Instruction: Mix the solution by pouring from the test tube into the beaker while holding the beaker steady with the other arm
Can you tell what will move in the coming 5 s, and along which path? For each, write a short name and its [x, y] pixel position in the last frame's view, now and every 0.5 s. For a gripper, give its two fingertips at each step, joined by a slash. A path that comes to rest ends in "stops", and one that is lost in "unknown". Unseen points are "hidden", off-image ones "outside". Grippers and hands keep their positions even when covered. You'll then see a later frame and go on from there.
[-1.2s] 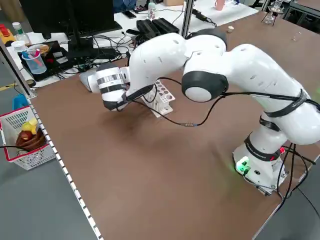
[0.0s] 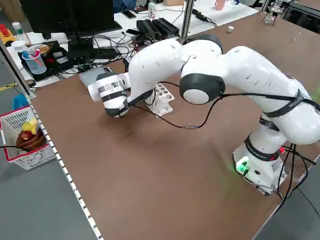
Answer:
robot's left gripper: [163, 71]/[161, 69] [164, 72]/[161, 70] [163, 75]/[161, 73] [164, 77]/[162, 74] [163, 77]/[161, 75] [163, 79]/[159, 74] [161, 80]/[153, 69] [152, 79]/[144, 67] [148, 49]/[140, 37] [165, 25]/[154, 18] [182, 2]/outside

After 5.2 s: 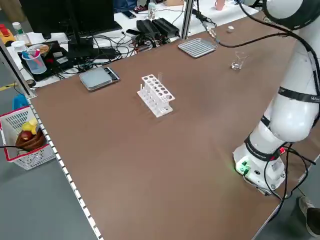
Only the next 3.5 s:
robot's left gripper: outside outside outside outside outside outside [197, 0]/[184, 3] outside/[189, 1]

